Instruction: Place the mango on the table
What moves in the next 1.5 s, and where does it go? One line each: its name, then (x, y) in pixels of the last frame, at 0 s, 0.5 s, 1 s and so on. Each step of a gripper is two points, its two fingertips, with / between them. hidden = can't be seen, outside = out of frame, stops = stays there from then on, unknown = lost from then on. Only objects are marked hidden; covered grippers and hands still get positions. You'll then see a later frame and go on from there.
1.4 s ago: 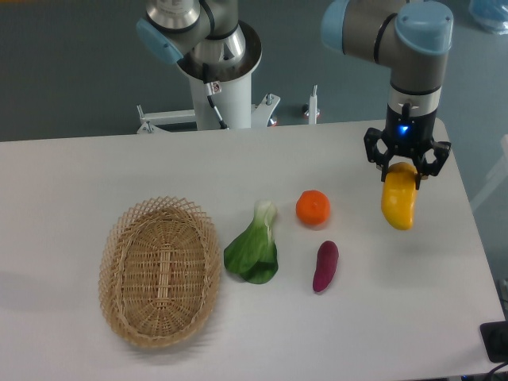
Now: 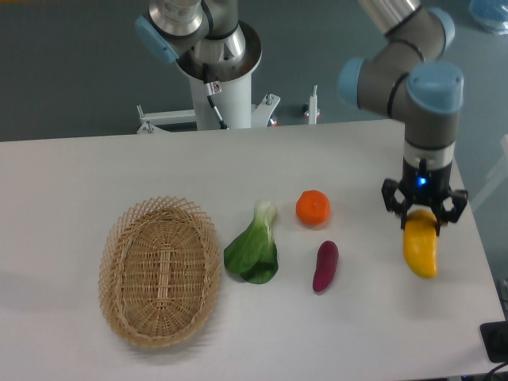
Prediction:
yellow mango: (420, 243) (401, 277) (386, 285) (384, 290)
gripper: (434, 236)/(408, 231) (416, 268)/(390, 265) (394, 273)/(369, 269) (410, 268)/(365, 262)

